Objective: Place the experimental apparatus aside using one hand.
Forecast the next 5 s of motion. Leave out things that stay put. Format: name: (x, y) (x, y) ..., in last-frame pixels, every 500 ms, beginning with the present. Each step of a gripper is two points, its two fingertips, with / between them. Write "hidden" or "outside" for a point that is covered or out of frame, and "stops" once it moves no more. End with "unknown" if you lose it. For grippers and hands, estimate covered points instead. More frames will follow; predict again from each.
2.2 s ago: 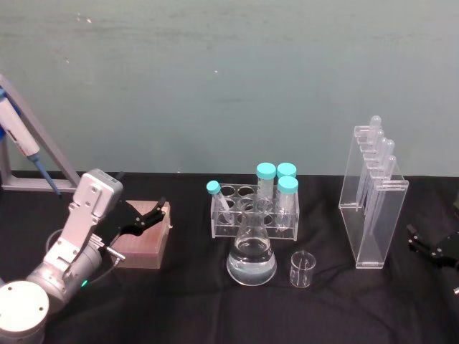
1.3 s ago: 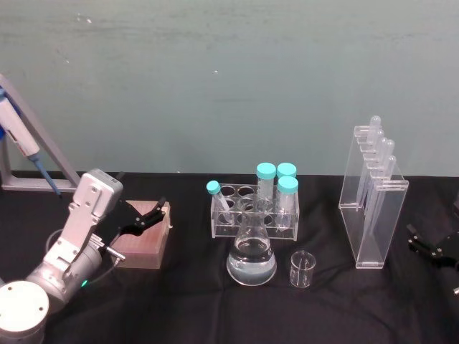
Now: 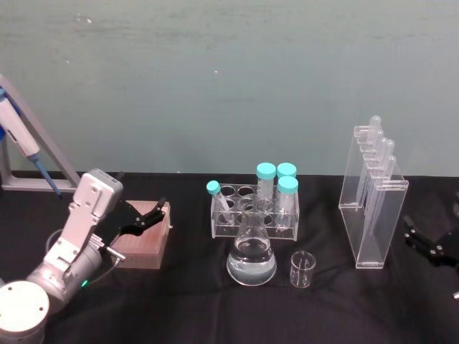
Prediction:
robot's right gripper: (410, 222)/outside (382, 205)/(433, 181) (375, 186)/(428, 168) (369, 175)/(421, 164) (365, 173)/(416, 165) (367, 174)/(419, 169) (367, 172)/(419, 168) (363, 171)/(414, 167) stops

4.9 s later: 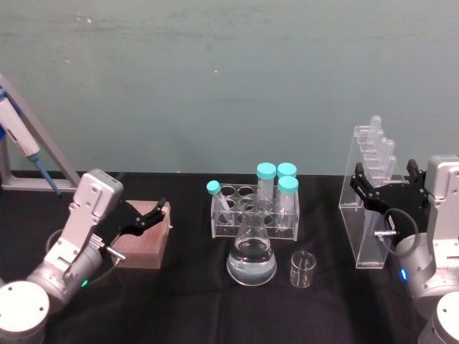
robot's right gripper: (362, 169)/(411, 166) (359, 170)/(408, 166) (358, 169)/(406, 165) (356, 170)/(405, 165) (357, 170)/(405, 166) (357, 170)/(405, 166) (357, 170)/(406, 166) (357, 170)/(406, 166) (366, 168)/(396, 166) stops

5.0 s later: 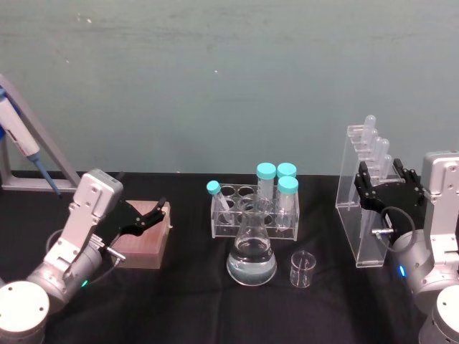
clear acrylic dropper rack: (368, 195) (370, 194) (374, 193) (380, 190) (392, 187) (404, 184) (417, 181) (429, 180) (437, 179) (447, 180) (452, 181)
robot's right gripper: (367, 169)/(396, 166) (370, 168)/(399, 166) (374, 165)/(404, 164) (379, 161)/(409, 160) (391, 156)/(421, 155) (404, 155)/(435, 154) (417, 153)/(448, 152) (431, 152)/outside (441, 152)/outside (453, 152)/outside outside

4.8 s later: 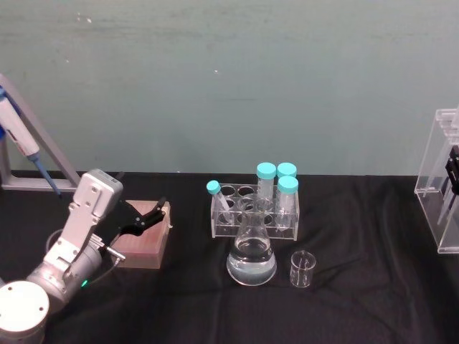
clear acrylic dropper rack: (451, 181) (454, 182) (455, 183) (455, 184) (455, 185) stops
robot's right gripper: (458, 153)/outside outside outside outside outside outside outside outside outside outside outside

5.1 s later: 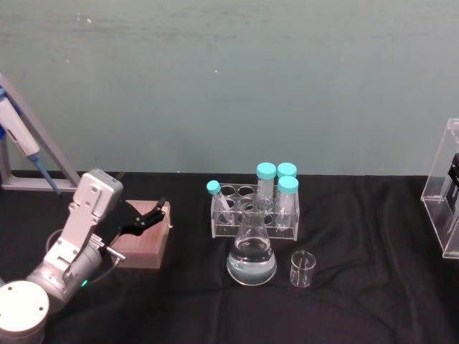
robot's right gripper: outside (458, 160)/outside (458, 160)/outside (458, 162)/outside outside outside (435, 131)/outside (379, 154)/(421, 131) (350, 189)/(384, 162) (341, 221)/(369, 191) (327, 246)/(350, 214)

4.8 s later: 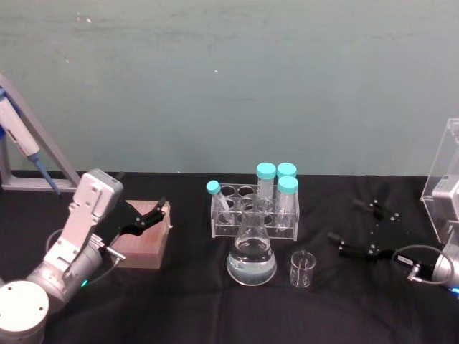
robot's right gripper: (332, 237)/(357, 205) (322, 254)/(342, 220) (310, 270)/(328, 233) (303, 280)/(318, 242) (299, 282)/(313, 244) (295, 279)/(309, 241) (294, 281)/(309, 244) (294, 280)/(309, 244) (295, 280)/(310, 244) (296, 273)/(306, 251) (297, 271)/(305, 253)

